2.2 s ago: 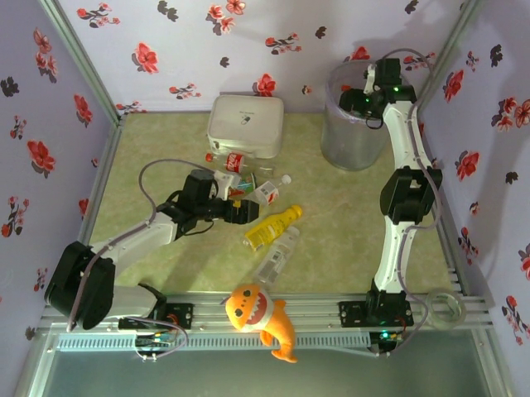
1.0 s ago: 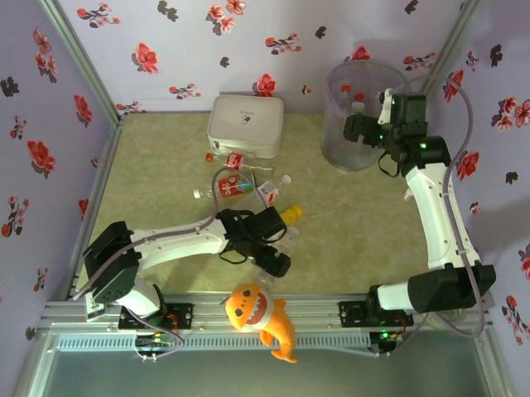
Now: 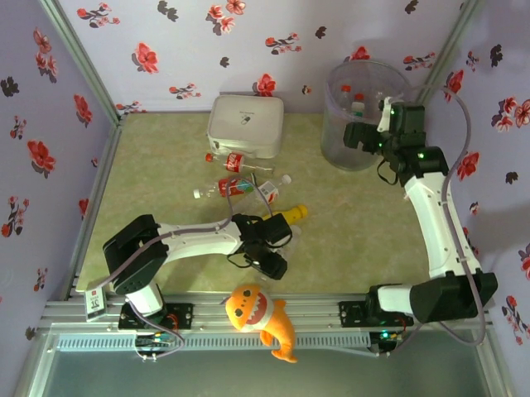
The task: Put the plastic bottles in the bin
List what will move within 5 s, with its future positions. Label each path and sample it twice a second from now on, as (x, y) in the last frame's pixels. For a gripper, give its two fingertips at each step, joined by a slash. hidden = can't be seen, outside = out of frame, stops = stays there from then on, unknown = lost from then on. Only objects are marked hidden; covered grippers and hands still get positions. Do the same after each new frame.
clear square bottle with white label: (278, 254) (295, 240) (296, 205) (294, 192) (297, 183) (301, 173) (314, 150) (354, 88) (375, 76) (367, 90) (367, 100)
yellow bottle: (277, 222) (282, 227) (284, 236) stops
robot's left gripper: (269, 263)/(283, 271) (282, 251)/(295, 259) (291, 218)/(303, 224) (288, 203)/(299, 208) (288, 199)/(298, 203) (283, 194)/(304, 203) (272, 198)/(293, 210) (262, 210)/(286, 220) (262, 216)/(287, 226) stops
robot's right gripper: (341, 141)/(370, 145) (345, 153)/(376, 156) (333, 164)/(360, 168) (293, 179)/(310, 185) (283, 180)/(295, 187) (285, 180)/(295, 185) (296, 145)/(310, 147) (346, 73)/(368, 74) (357, 63)/(377, 66) (350, 85)/(368, 89) (353, 100)/(370, 106)

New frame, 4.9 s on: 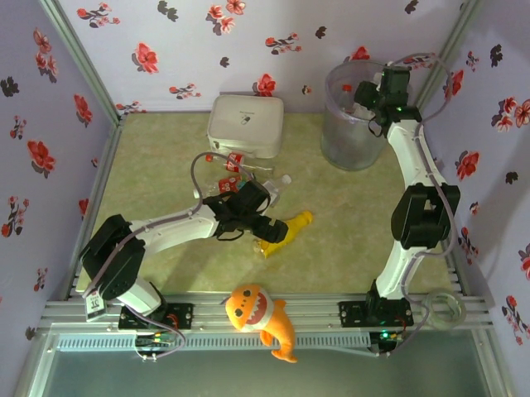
yellow bottle: (283, 234) (285, 234) (286, 234) (287, 234) (289, 232) (291, 227) (293, 222) (294, 216) (291, 208) (286, 199) (282, 190)
robot's left gripper: (261, 217)/(286, 228) (261, 217)/(286, 228) (261, 220)/(286, 232) (261, 224)/(286, 236) (262, 223)/(287, 235) (265, 225)/(289, 239) (268, 232)/(284, 242) (271, 229)/(287, 238) (264, 208)/(282, 214) stops
robot's right gripper: (352, 99)/(369, 105) (350, 101)/(373, 110) (356, 95)/(380, 103) (360, 91)/(371, 95) (356, 102)/(369, 106) (359, 98)/(382, 104) (349, 150)/(370, 158) (339, 174)/(357, 185) (304, 178)/(318, 183) (281, 182)/(292, 188) (279, 180)/(284, 184)

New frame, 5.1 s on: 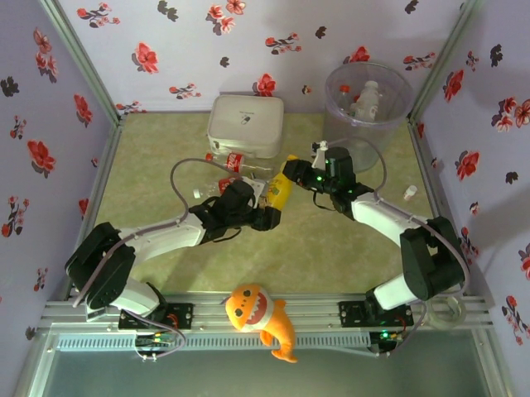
yellow bottle: (281, 189) (291, 167) (319, 139) (358, 108) (382, 94) (381, 104) (379, 110) (380, 111) (382, 111) stops
robot's left gripper: (265, 207)/(281, 211) (258, 204)/(282, 211) (251, 204)/(275, 210) (251, 204)/(275, 210) (250, 205)/(274, 211) (250, 206)/(274, 211) (250, 206)/(274, 211) (250, 207)/(273, 212) (249, 207)/(273, 212) (241, 201)/(267, 206) (235, 188)/(261, 196)
robot's right gripper: (279, 180)/(284, 184) (283, 176)/(290, 178) (309, 109)/(320, 107) (381, 58)/(395, 59) (385, 62)/(397, 63) (382, 80)/(394, 81) (375, 96)/(386, 98) (370, 107)/(387, 111) (367, 97)/(392, 102) (366, 87)/(395, 92) (343, 144)/(371, 149)

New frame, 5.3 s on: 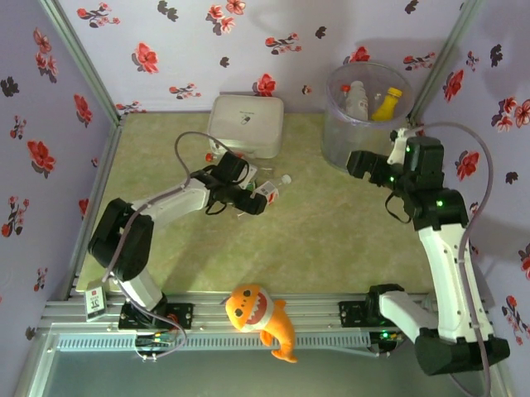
clear bottle with white and red label: (262, 197) (262, 197) (262, 195) (273, 186) (278, 188) (281, 190) (290, 176) (321, 130) (372, 90) (385, 83) (380, 93)
robot's left gripper: (240, 191)/(263, 200) (242, 200)/(259, 208) (246, 201)/(259, 208) (257, 198)/(270, 203) (268, 202)/(280, 205) (269, 205)/(281, 208) (263, 202)/(285, 209) (246, 205)/(268, 209) (244, 206)/(266, 209) stops
robot's right gripper: (343, 169)/(370, 174) (336, 187)/(361, 195) (335, 186)/(358, 196) (299, 183)/(317, 193) (281, 184)/(297, 193) (280, 188)/(289, 194) (283, 186)/(292, 191) (306, 128)/(318, 125) (364, 76)/(380, 76) (379, 57)/(394, 56) (368, 85)/(382, 85)

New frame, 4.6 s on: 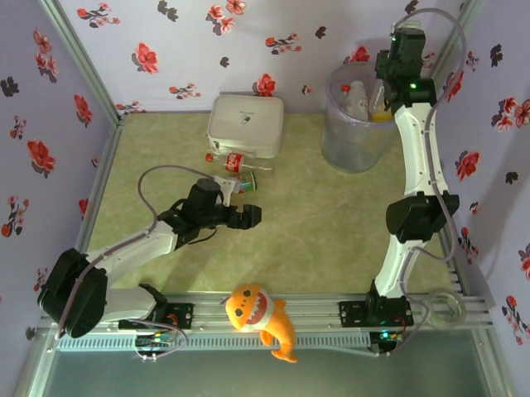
clear bottle with white and red label: (385, 84) (378, 97) (372, 100) stops
bottle with red and green label: (228, 187) (228, 187) (228, 187) (228, 187) (228, 187) (228, 187) (228, 187) (231, 189) (234, 193) (239, 198) (241, 190)
robot's left gripper: (240, 205)/(263, 208) (240, 207)/(263, 210) (240, 206)/(263, 209) (240, 206)/(263, 209) (239, 207)/(262, 210) (219, 182)/(244, 186) (208, 175)/(232, 182) (210, 181)/(232, 189) (217, 199)/(237, 206) (224, 205)/(237, 210) (227, 198)/(240, 202)
robot's right gripper: (375, 66)/(389, 66) (366, 90)/(380, 89) (357, 101)/(374, 101) (354, 100)/(376, 101) (359, 86)/(388, 86) (347, 126)/(376, 127) (347, 170)/(374, 174) (347, 184)/(374, 190) (346, 185)/(372, 192) stops

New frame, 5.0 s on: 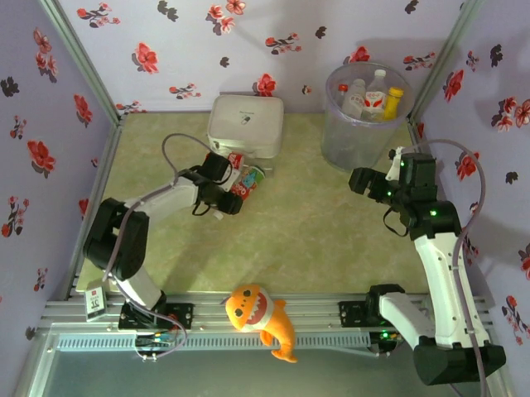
bottle with red and green label: (241, 190) (259, 184) (269, 184) (272, 187) (276, 186) (311, 130) (333, 105) (349, 90) (366, 74) (361, 83) (358, 93)
robot's left gripper: (226, 198)/(239, 202) (247, 193)/(260, 195) (263, 197)/(275, 199) (266, 200)/(277, 202) (262, 199)/(283, 204) (251, 194)/(273, 199) (247, 197)/(269, 202) (242, 200)/(265, 205) (237, 206)/(260, 209) stops
robot's right gripper: (345, 186)/(370, 194) (311, 183)/(329, 192) (277, 182)/(292, 191) (270, 183)/(280, 190) (271, 184)/(279, 189) (295, 128)/(307, 125) (361, 71)/(376, 70) (368, 57)/(381, 58) (358, 67)/(369, 70) (355, 78)/(364, 83) (347, 85)/(364, 94)

